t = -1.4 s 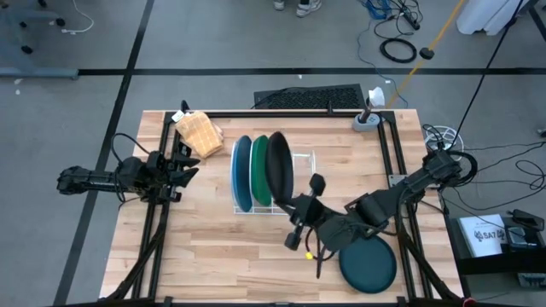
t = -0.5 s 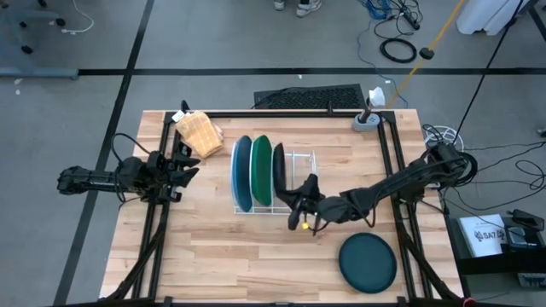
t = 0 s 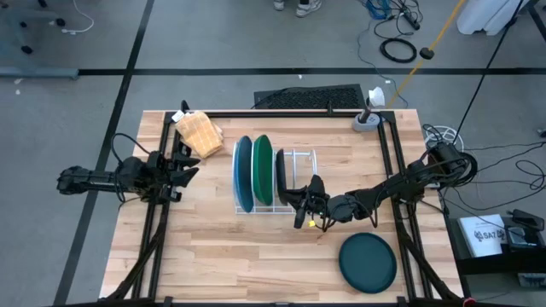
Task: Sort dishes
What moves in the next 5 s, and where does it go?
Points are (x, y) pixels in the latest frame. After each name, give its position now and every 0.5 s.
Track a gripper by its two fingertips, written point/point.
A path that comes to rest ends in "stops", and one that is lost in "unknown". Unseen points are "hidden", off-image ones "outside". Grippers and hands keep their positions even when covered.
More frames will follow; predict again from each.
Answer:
dark teal plate: (368, 263) (368, 263) (368, 263) (368, 263) (368, 263) (368, 263) (368, 263) (368, 263) (368, 263) (364, 255) (333, 228)
robot's right gripper: (281, 192)/(281, 191) (278, 192)/(282, 185) (281, 185)/(286, 177) (281, 176)/(287, 169) (272, 171)/(279, 163) (275, 171)/(282, 162) (290, 214)/(295, 202) (330, 255)/(337, 246) (340, 273)/(348, 265) (341, 271)/(344, 268) (319, 250)/(319, 250)

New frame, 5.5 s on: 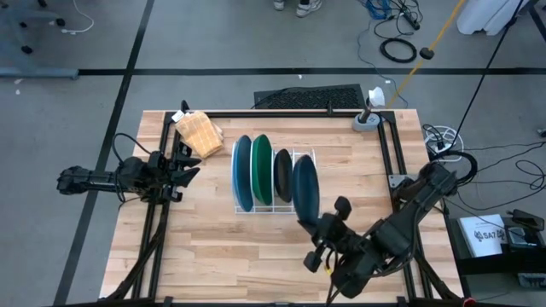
dark teal plate: (305, 191) (281, 190) (283, 178) (300, 169) (307, 172) (307, 176) (308, 178) (307, 172) (304, 168) stops
robot's right gripper: (299, 220)/(299, 220) (276, 224)/(276, 224) (275, 206)/(275, 206) (305, 191)/(305, 191) (305, 191)/(306, 190) (305, 189)/(309, 181) (304, 177)/(309, 170) (300, 162)/(306, 155) (296, 164)/(303, 156) (300, 170)/(307, 162) (292, 183)/(297, 173)

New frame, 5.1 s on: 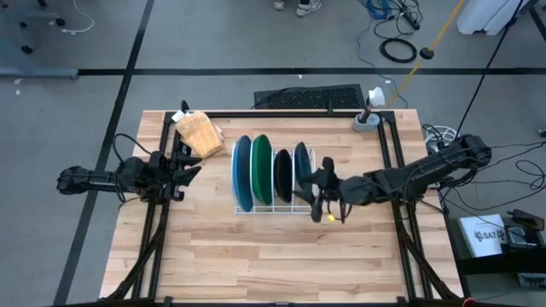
robot's left gripper: (201, 159)/(200, 167) (205, 163)/(205, 168) (208, 168)/(208, 168) (210, 169)/(210, 169) (215, 173)/(215, 173) (216, 171)/(216, 171) (217, 171)/(217, 171) (216, 166)/(217, 168) stops
robot's right gripper: (291, 190)/(295, 179) (297, 203)/(298, 200) (323, 193)/(323, 193) (344, 185)/(344, 185) (351, 186)/(351, 186) (348, 182)/(348, 182) (346, 188)/(346, 188) stops

